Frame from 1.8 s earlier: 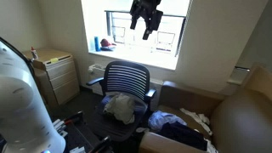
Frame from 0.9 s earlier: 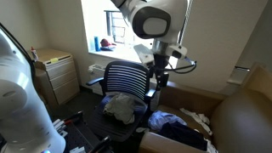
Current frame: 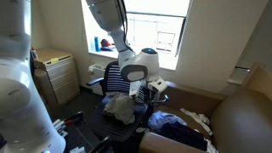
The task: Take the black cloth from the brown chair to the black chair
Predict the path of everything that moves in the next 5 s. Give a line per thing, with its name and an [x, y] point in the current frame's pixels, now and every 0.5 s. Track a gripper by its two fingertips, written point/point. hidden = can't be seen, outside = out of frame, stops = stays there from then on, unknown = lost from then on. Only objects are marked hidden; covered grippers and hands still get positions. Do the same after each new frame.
gripper: [151, 111]/[149, 100] [155, 113]/[154, 102] [164, 122]/[165, 111] [164, 122]/[164, 111] [176, 122]/[177, 112] [178, 124]/[179, 114] [174, 139]/[176, 129] [167, 131]/[168, 122] [166, 132]/[167, 122] [164, 136]/[165, 130] [169, 130]/[169, 129]

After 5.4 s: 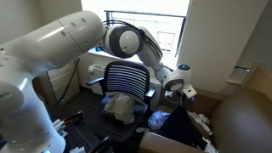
black cloth: [181, 130] [182, 109] [172, 113] [172, 118] [176, 96] [156, 73] [159, 66] [132, 42] [102, 44] [98, 65] [96, 85]
light blue cloth: [164, 122] [164, 122] [164, 123] [164, 124] [164, 122] [158, 123] [139, 138] stops
gripper: [182, 106]/[182, 106] [190, 72]/[190, 71] [178, 85]/[178, 85] [176, 94]/[176, 93] [174, 55]/[174, 55] [161, 39]/[160, 39] [159, 34]/[159, 34] [123, 9]/[122, 8] [104, 3]/[103, 3] [98, 15]/[97, 14] [87, 58]/[86, 57]

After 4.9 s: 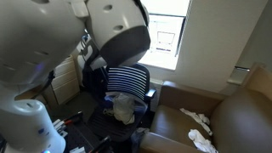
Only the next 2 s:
black cloth: [96, 82] [97, 94] [101, 89] [102, 90] [102, 97]
gripper: [89, 47]/[88, 46] [97, 66]/[97, 65] [104, 57]/[104, 56] [96, 49]/[96, 48] [98, 51]/[97, 49]

